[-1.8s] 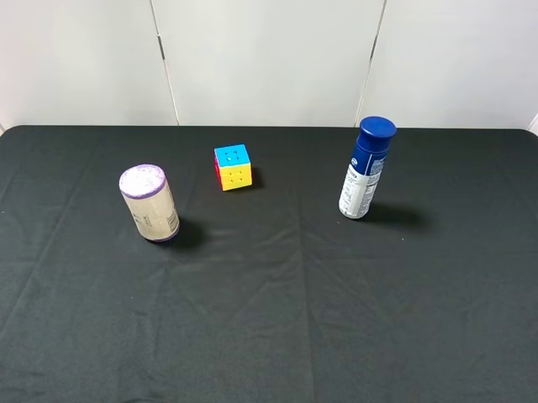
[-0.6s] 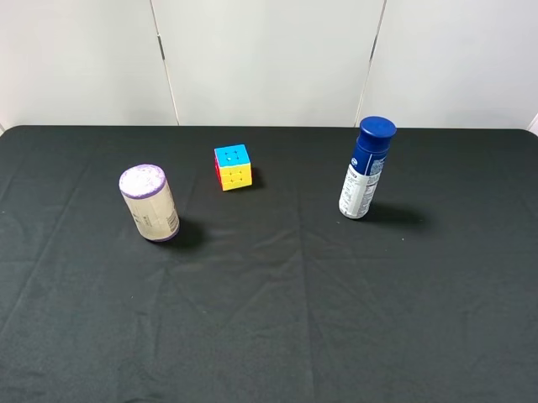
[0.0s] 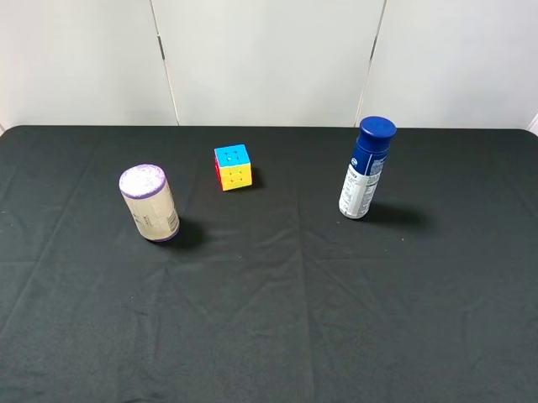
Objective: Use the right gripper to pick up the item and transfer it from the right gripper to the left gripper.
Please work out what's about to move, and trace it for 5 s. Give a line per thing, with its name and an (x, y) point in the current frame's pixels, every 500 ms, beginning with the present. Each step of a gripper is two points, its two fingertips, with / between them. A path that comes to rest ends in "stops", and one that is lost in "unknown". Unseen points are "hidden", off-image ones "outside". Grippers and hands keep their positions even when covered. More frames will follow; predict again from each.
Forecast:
right gripper: outside outside outside (443, 89)/(515, 84) (409, 75)/(477, 72) (382, 85)/(445, 83) (355, 118)/(413, 112) (348, 144)/(403, 134) (345, 157)/(399, 146) (346, 163)/(394, 152) (352, 165)/(390, 153)

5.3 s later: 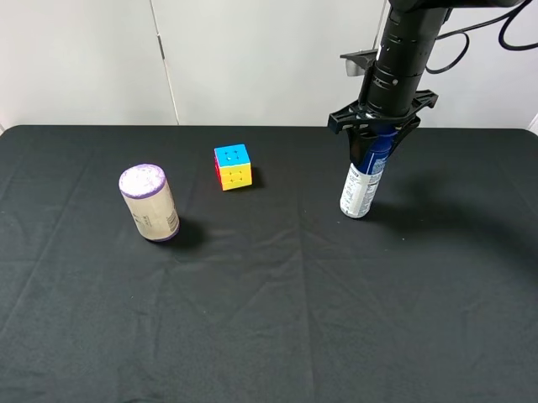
blue and white bottle: (368, 169) (369, 151) (368, 121) (376, 97) (379, 107) (356, 121) (328, 134) (317, 132) stops
right gripper: (356, 164)/(388, 153) (356, 146)/(389, 136) (355, 113)/(389, 106) (362, 86)/(395, 84) (369, 98)/(396, 92) (354, 113)/(375, 102) (334, 128)/(350, 113) (327, 129)/(340, 112) (326, 128)/(337, 111) stops

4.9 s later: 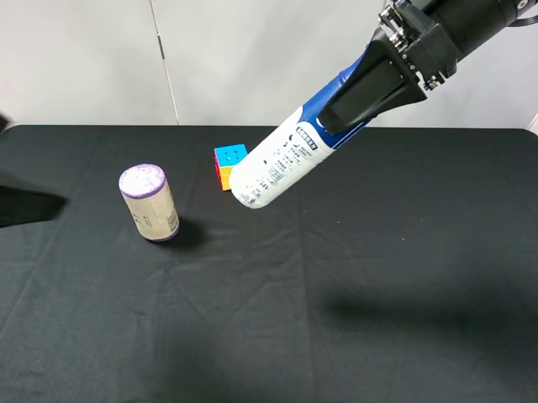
left gripper: (66, 201)/(10, 122) (173, 227)/(130, 140) (230, 208)/(192, 130) (262, 196)/(224, 121) (294, 200)/(260, 121) (311, 205)/(276, 127) (318, 199)/(283, 126) (314, 193)/(283, 131) (310, 187)/(283, 136) (309, 183)/(284, 137) (310, 181)/(285, 135)
right gripper: (324, 127)/(335, 110) (324, 126)/(335, 109) (324, 126)/(335, 109) (324, 125)/(335, 109) (323, 120)/(336, 108) (321, 104)/(336, 104) (323, 102)/(336, 101) (329, 107)/(335, 99) (334, 112)/(335, 96) (343, 114)/(339, 91) (352, 113)/(348, 84)

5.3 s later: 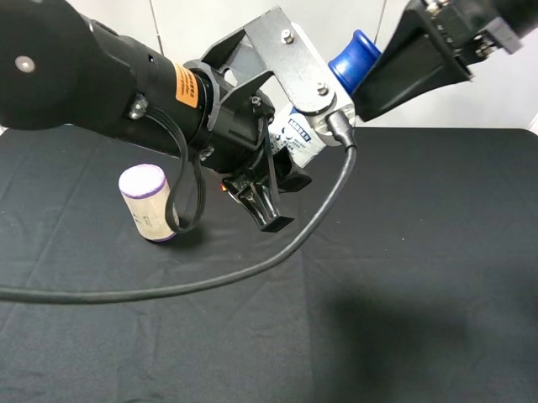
blue and white bottle: (310, 123) (310, 123) (310, 123) (310, 123) (310, 123) (310, 123) (310, 123) (310, 121) (300, 108) (238, 51) (145, 48)
left gripper: (311, 180)/(286, 133) (311, 180)/(286, 133) (311, 180)/(286, 133) (311, 180)/(286, 133) (311, 180)/(286, 133) (311, 180)/(286, 133) (311, 180)/(286, 133) (310, 179)/(285, 133) (302, 168)/(274, 123) (247, 117)/(205, 78) (165, 93)/(119, 63)
right gripper: (357, 112)/(354, 80) (410, 100)/(405, 82) outside outside outside outside outside outside outside outside outside

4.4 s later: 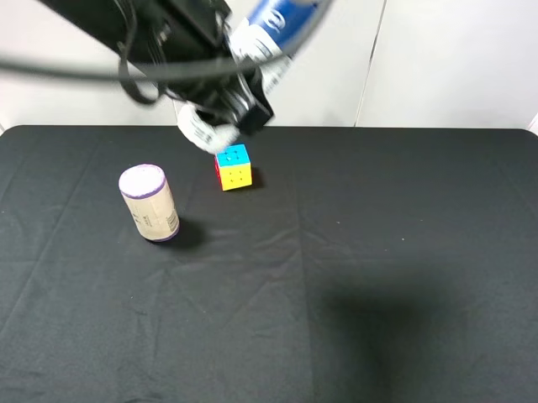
blue and white bottle: (257, 51) (163, 48) (69, 45) (24, 64) (41, 109) (57, 154) (68, 170) (79, 178) (87, 184) (92, 188) (92, 188)
left gripper: (263, 122)/(222, 81) (181, 98)/(136, 66) (100, 75)/(50, 50) (57, 83)/(8, 64) (66, 133)/(23, 115) (74, 182)/(38, 165) (81, 198)/(48, 181) (91, 204)/(58, 187) (100, 205)/(61, 193) (108, 202)/(58, 197) (95, 168)/(38, 160)

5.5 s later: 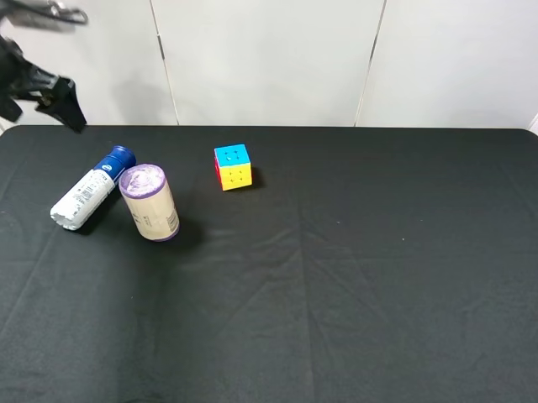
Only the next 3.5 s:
left gripper: (81, 130)/(15, 119) (35, 66)/(1, 53) outside outside outside outside outside outside

